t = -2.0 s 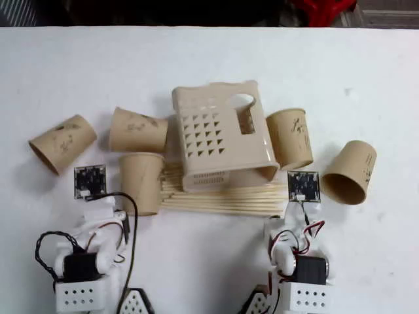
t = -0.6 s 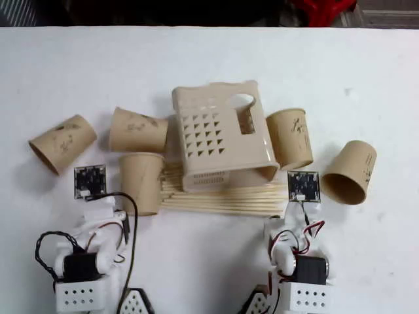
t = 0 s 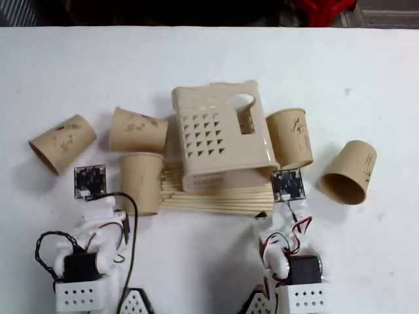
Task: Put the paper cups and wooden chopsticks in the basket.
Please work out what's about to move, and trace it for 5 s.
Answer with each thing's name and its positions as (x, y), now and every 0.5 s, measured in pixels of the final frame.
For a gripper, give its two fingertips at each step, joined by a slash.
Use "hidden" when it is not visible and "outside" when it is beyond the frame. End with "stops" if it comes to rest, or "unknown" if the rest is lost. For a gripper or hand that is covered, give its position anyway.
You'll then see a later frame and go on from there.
beige plastic basket: (224, 136) (224, 136) (224, 136) (224, 136) (223, 134) (221, 121) (219, 103) (219, 64) (217, 68) (218, 82) (218, 80)
left gripper: (111, 213)/(105, 213) (111, 213)/(105, 213) (111, 213)/(105, 213) (111, 213)/(105, 213) (111, 213)/(105, 213) (111, 213)/(105, 213) (111, 213)/(105, 213) (111, 213)/(105, 213) (109, 209)/(92, 202) (82, 169)/(46, 163) (84, 118)/(41, 114)
right gripper: (263, 213)/(271, 212) (268, 173)/(280, 169) (272, 133)/(288, 127) (254, 123)/(277, 114) (241, 112)/(268, 102) (246, 101)/(267, 96) (251, 85)/(267, 82) (258, 46)/(273, 43) (255, 49)/(269, 47) (256, 61)/(270, 59) (256, 61)/(271, 60)

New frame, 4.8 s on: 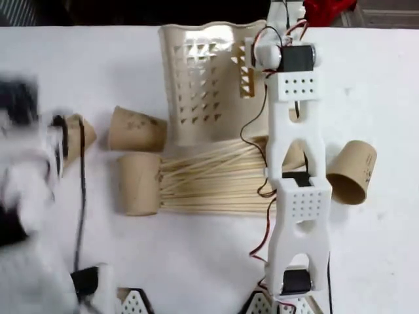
beige plastic basket: (216, 84) (221, 75) (226, 70) (223, 75) (214, 78) (212, 81) (215, 82) (214, 84) (213, 86) (211, 89) (210, 91)
left gripper: (59, 122)/(16, 124) (121, 112)/(77, 99) (175, 109)/(132, 83) (179, 119)/(148, 97) (168, 118)/(142, 100) (163, 118)/(137, 101) (161, 108)/(133, 94) (158, 72)/(125, 65) (156, 36)/(117, 36) (159, 47)/(128, 46) (161, 59)/(139, 57)
right gripper: (254, 65)/(269, 64) (259, 55)/(273, 53) (263, 49)/(276, 46) (259, 58)/(273, 56) (251, 66)/(265, 65) (247, 72)/(261, 71) (249, 77)/(263, 77) (249, 79)/(263, 78) (249, 80)/(263, 78) (245, 84)/(259, 81) (242, 87)/(256, 83)

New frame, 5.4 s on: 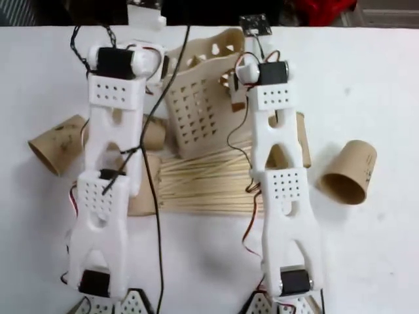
beige plastic basket: (208, 94) (221, 95) (223, 87) (216, 72) (214, 66) (214, 69) (208, 77) (207, 90) (209, 90) (209, 99) (210, 103)
left gripper: (164, 68)/(148, 65) (165, 88)/(155, 83) (161, 83)/(147, 78) (155, 61)/(131, 59) (158, 53)/(132, 53) (169, 61)/(150, 63) (167, 63)/(155, 63) (169, 64)/(159, 62) (174, 62)/(164, 60) (183, 59)/(174, 56) (188, 56)/(179, 53)
right gripper: (239, 90)/(254, 85) (250, 76)/(262, 70) (251, 66)/(263, 59) (245, 58)/(258, 52) (243, 55)/(255, 48) (242, 60)/(255, 54) (239, 73)/(253, 68) (239, 85)/(253, 81) (239, 89)/(255, 85) (240, 103)/(260, 99) (240, 110)/(272, 106)

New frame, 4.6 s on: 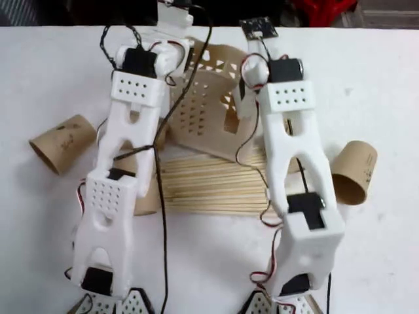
beige plastic basket: (209, 101) (210, 104) (210, 113) (210, 114) (210, 101) (212, 100) (213, 106) (213, 115) stops
left gripper: (185, 59)/(176, 56) (189, 56)/(179, 53) (184, 67)/(175, 64) (178, 74)/(168, 70) (171, 68)/(162, 66) (172, 69)/(163, 67) (174, 74)/(163, 71) (174, 76)/(158, 72) (162, 50)/(130, 46) (123, 100)/(84, 94) (117, 136)/(80, 130)
right gripper: (240, 106)/(261, 102) (241, 111)/(275, 107) (236, 121)/(280, 111) (232, 130)/(280, 115) (231, 136)/(277, 123) (249, 149)/(293, 140) (267, 164)/(308, 158) (273, 174)/(313, 167) (284, 186)/(320, 174) (319, 185)/(343, 167) (329, 183)/(351, 167)

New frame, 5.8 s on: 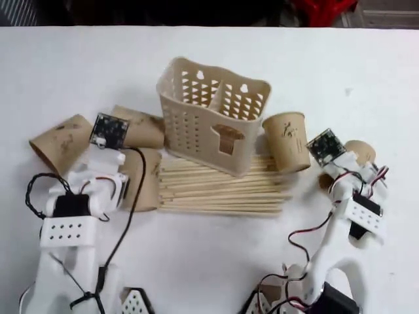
beige plastic basket: (213, 115) (213, 115) (213, 115) (213, 115) (213, 115) (213, 115) (213, 115) (215, 114) (204, 90) (211, 85) (213, 86)
brown paper cup: (348, 172) (348, 178) (344, 162) (335, 113) (249, 64) (240, 80) (236, 106) (237, 107) (226, 84) (235, 75) (245, 60)
brown paper cup: (140, 179) (143, 177) (145, 176) (145, 176) (147, 176) (153, 175) stops
brown paper cup: (136, 128) (136, 128) (136, 128) (136, 128) (136, 128) (136, 128) (136, 128) (137, 128) (133, 118) stops
left gripper: (122, 179)/(90, 175) (124, 178)/(96, 175) (126, 177)/(100, 174) (126, 177)/(100, 174) (126, 177)/(100, 174) (131, 179)/(106, 175) stops
right gripper: (335, 183)/(357, 170) (348, 191)/(363, 182) (358, 175)/(369, 170) (363, 126)/(375, 119) (276, 71)/(287, 69) (263, 86)/(274, 85) (257, 96)/(267, 94) (251, 98)/(266, 96) (245, 82)/(257, 80) (257, 72)/(267, 71) (266, 68)/(276, 67)

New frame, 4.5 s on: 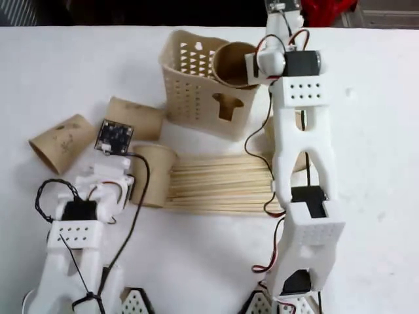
brown paper cup: (235, 75) (245, 60) (236, 73) (234, 77) stops
brown paper cup: (287, 142) (287, 142) (287, 142) (287, 142) (288, 141) (288, 140) (289, 140) (293, 144) (301, 138) (310, 112) (280, 67)
right gripper: (257, 72)/(267, 71) (266, 68)/(276, 67) (246, 71)/(268, 64) (271, 73)/(314, 61) (304, 98)/(337, 99) (292, 113)/(319, 116) (285, 115)/(310, 118) (288, 121)/(307, 122) (308, 118)/(319, 120) (322, 99)/(333, 102) (296, 64)/(308, 65)

